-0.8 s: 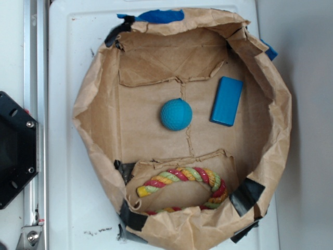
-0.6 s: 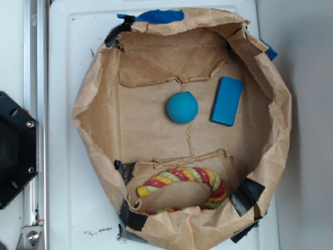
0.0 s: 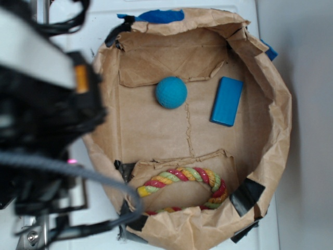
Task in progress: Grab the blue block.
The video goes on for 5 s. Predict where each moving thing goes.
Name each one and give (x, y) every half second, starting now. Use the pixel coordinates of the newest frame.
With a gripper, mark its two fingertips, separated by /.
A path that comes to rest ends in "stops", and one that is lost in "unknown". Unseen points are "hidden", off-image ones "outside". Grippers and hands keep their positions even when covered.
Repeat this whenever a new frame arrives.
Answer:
teal dimpled ball: (171, 93) (173, 93) hidden hidden hidden (175, 94) (182, 98) (185, 103) (185, 103) hidden hidden
robot's right gripper: (73, 94)/(80, 176) (127, 90)/(165, 154) (128, 89)/(167, 153) (157, 87)/(191, 132) (173, 86)/(206, 126) (184, 88)/(217, 122) (200, 97)/(234, 130) (205, 109)/(239, 143) (206, 111)/(239, 145) (193, 127)/(223, 165) (203, 123)/(234, 159)

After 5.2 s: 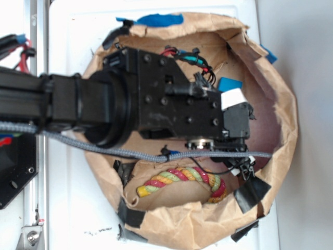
blue block: (227, 101) (227, 101) (227, 101) hidden hidden hidden hidden (227, 101) (227, 101) hidden (191, 134)
robot's right gripper: (207, 119)/(238, 154) (205, 110)/(237, 143) (186, 112)/(223, 140) (189, 101)/(228, 126) (200, 100)/(240, 123) (205, 98)/(245, 121) (211, 100)/(249, 123) (217, 104)/(246, 124) (217, 105)/(245, 125) (200, 120)/(224, 146) (184, 127)/(206, 159)

